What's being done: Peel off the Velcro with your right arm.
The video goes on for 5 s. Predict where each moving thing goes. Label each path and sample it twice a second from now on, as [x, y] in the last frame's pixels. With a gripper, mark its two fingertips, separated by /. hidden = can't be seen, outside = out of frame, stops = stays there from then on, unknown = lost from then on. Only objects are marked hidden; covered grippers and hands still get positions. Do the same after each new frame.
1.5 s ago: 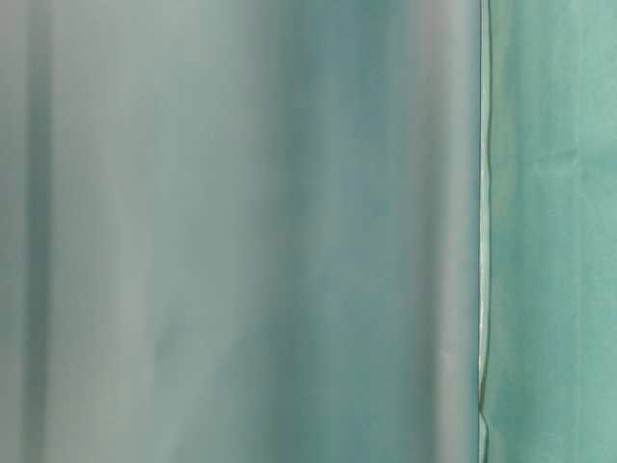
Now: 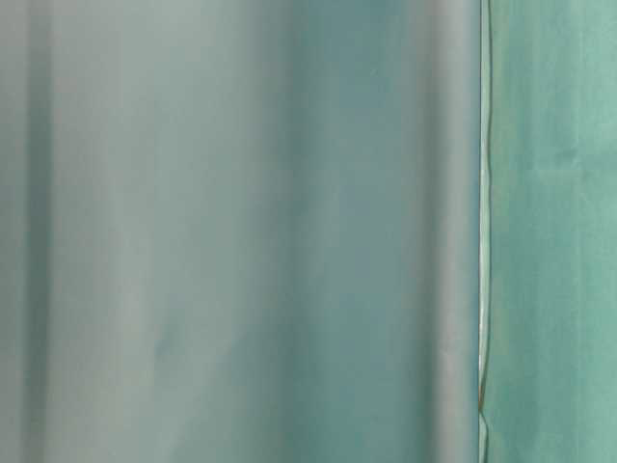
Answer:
black Velcro strap: hidden hidden hidden hidden hidden hidden hidden hidden hidden [613, 174] [535, 187]
left gripper: outside outside [292, 305]/[288, 309] [371, 305]/[354, 303] [472, 305]/[439, 297] [566, 300]/[526, 288] [615, 282]/[609, 271] outside outside [615, 237]/[615, 241] [546, 247]/[547, 251]

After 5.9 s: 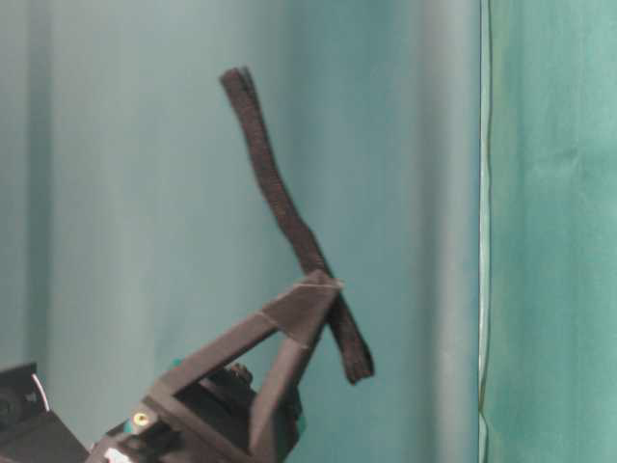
black Velcro strap: [294, 228] [230, 250] [214, 262] [226, 268] [231, 270] stops
left gripper: [330, 277]/[334, 283] [254, 284]/[272, 291] [232, 290]/[255, 298] [242, 294]/[265, 304] [246, 296]/[270, 305] stops
right gripper: outside [162, 10]/[207, 0] [161, 33]/[206, 14] [159, 71]/[205, 38] [167, 106]/[216, 76] [175, 135]/[225, 107] [181, 143]/[232, 115] [183, 154]/[235, 128] [176, 158]/[215, 139] [180, 170]/[214, 154] [192, 169]/[221, 160]

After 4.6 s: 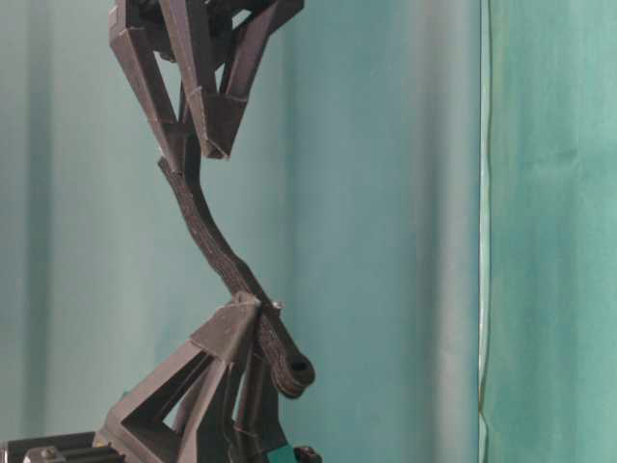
right gripper: [183, 173]/[218, 157] [193, 169]/[222, 161] [199, 169]/[225, 164] [197, 167]/[223, 161] [193, 161]/[219, 154] [189, 156]/[215, 148] [196, 156]/[223, 148] [200, 163]/[227, 154] [195, 169]/[212, 167] [197, 173]/[209, 174] [214, 191]/[229, 191]

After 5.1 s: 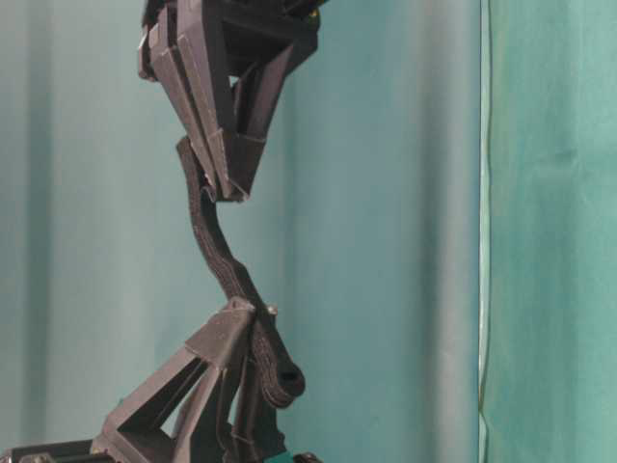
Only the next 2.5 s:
black Velcro strap: [234, 276] [233, 275] [232, 276] [236, 293] [246, 290] [247, 280]
right gripper: [221, 199]/[236, 199] [238, 236]/[254, 236] [254, 273]/[272, 272] [280, 312]/[296, 310] [344, 308]/[360, 305] [373, 294]/[389, 290]

